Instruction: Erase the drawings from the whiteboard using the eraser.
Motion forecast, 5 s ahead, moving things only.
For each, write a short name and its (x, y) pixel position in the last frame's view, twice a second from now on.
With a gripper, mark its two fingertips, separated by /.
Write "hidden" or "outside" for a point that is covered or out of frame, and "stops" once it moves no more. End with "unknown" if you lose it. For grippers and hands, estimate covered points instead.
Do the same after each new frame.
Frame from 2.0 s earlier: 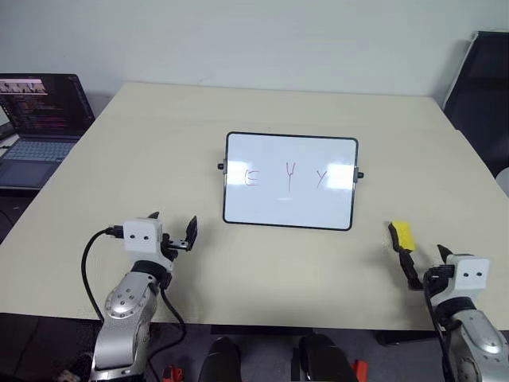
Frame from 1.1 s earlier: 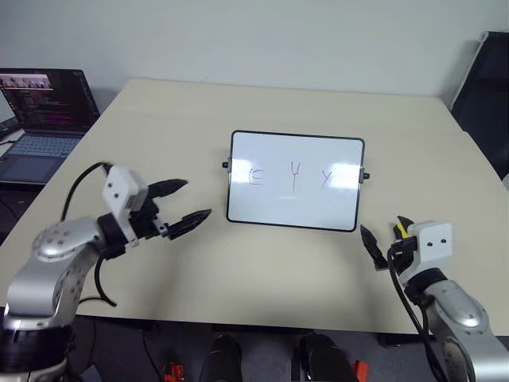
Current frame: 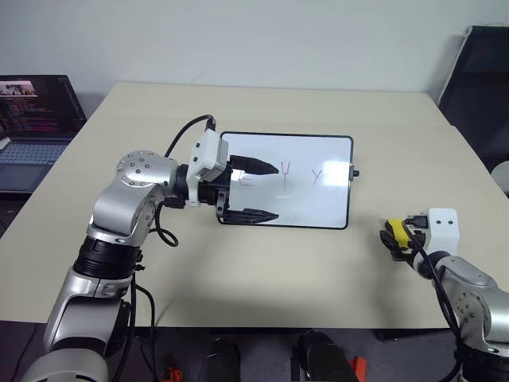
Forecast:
yellow and black eraser: (398, 236) (402, 234) (371, 229) (328, 168) (326, 165) (329, 169) (327, 183) (326, 192) (324, 201) (313, 190) (298, 176)
left gripper: (279, 171)/(279, 216) (277, 170)/(278, 214) (243, 201)/(253, 236) (245, 198)/(256, 232) (249, 191)/(261, 224) (254, 188)/(266, 221) (244, 189)/(258, 220) (231, 190)/(249, 218) (219, 192)/(240, 216) (220, 193)/(240, 219) (223, 194)/(241, 222)
right gripper: (380, 231)/(417, 226) (389, 224)/(408, 222) (353, 223)/(374, 219) (315, 169)/(332, 160) (315, 167)/(331, 158) (319, 171)/(335, 162) (314, 184)/(331, 175) (309, 191)/(327, 182) (304, 197)/(323, 189) (295, 188)/(313, 180) (285, 177)/(300, 167)

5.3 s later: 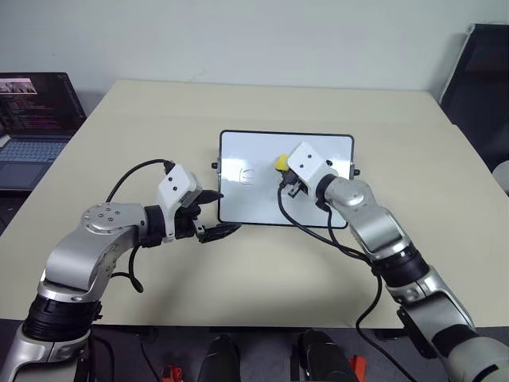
yellow and black eraser: (289, 168) (293, 164) (290, 175) (292, 189) (297, 193) (293, 208) (268, 186) (254, 177) (253, 176) (252, 179) (253, 187)
left gripper: (224, 195)/(242, 224) (225, 195)/(243, 224) (225, 196)/(243, 225) (216, 208)/(235, 235) (186, 202)/(208, 224) (181, 185)/(205, 207) (183, 192)/(205, 215) (186, 196)/(207, 221) (192, 197)/(211, 224) (196, 197)/(215, 224) (199, 197)/(217, 225)
right gripper: (278, 170)/(293, 160) (283, 167)/(297, 156) (281, 179)/(294, 167) (282, 193)/(294, 181) (281, 193)/(296, 182) (276, 208)/(291, 198) (255, 188)/(268, 176) (244, 181)/(252, 167) (245, 182)/(249, 166) (244, 183)/(247, 167) (245, 192)/(248, 176)

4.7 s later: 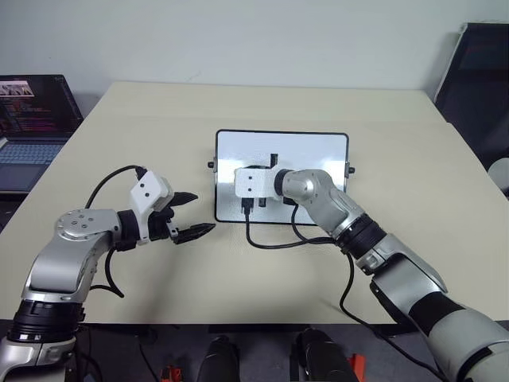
yellow and black eraser: (251, 180) (253, 184) (255, 178) (257, 172) (254, 157) (254, 191) (251, 174) (244, 177) hidden (384, 227) (392, 229)
left gripper: (198, 197)/(216, 224) (201, 197)/(219, 225) (204, 199)/(221, 226) (208, 200)/(224, 227) (209, 202)/(226, 229) (208, 205)/(225, 232) (204, 214)/(219, 241) (200, 218)/(215, 247) (227, 213)/(239, 244) (285, 203)/(290, 240) (332, 201)/(328, 241)
right gripper: (243, 184)/(247, 167) (245, 189)/(249, 173) (247, 182)/(251, 167) (248, 176)/(254, 160) (245, 161)/(251, 146) (245, 196)/(249, 180) (241, 180)/(245, 164) (234, 182)/(237, 167) (273, 214)/(281, 201) (342, 219)/(358, 213) (380, 223)/(400, 220)

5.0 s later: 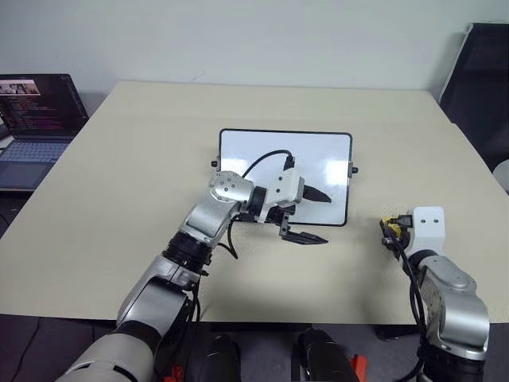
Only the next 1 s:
left gripper: (332, 201)/(328, 241) (325, 191)/(325, 231) (230, 186)/(253, 207)
right gripper: (380, 223)/(400, 220) (379, 211)/(416, 208) (378, 236)/(418, 234)

